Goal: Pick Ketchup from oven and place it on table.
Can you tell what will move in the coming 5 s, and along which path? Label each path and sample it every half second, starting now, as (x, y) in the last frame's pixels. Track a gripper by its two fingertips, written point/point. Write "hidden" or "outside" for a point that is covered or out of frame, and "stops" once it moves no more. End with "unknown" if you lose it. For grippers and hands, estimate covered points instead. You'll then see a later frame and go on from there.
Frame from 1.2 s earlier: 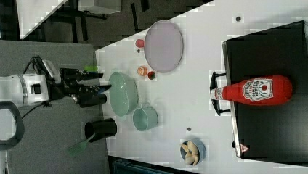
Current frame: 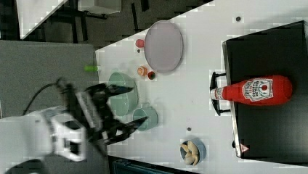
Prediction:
red plush ketchup bottle: (255, 90) (255, 90) (255, 90) (251, 89) (253, 94) (249, 91) (216, 85) (148, 81) (130, 90) (130, 98) (163, 104)
black two-finger gripper: (133, 88)/(148, 117) (198, 85)/(207, 120) (257, 87)/(260, 125) (258, 76)/(257, 110) (264, 80)/(262, 108) (263, 75)/(260, 103) (229, 68)/(228, 97) (157, 64)/(162, 92) (133, 75)/(142, 95) (130, 86)/(141, 99) (165, 94)/(174, 106)

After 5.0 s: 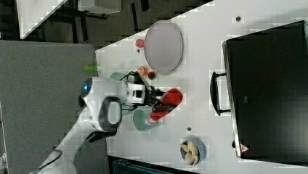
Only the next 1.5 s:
red plush ketchup bottle: (166, 105) (176, 104) (187, 103) (192, 102)
black two-finger gripper: (167, 94)/(177, 106) (152, 88)/(162, 102) (136, 81)/(147, 97) (127, 77)/(138, 94)

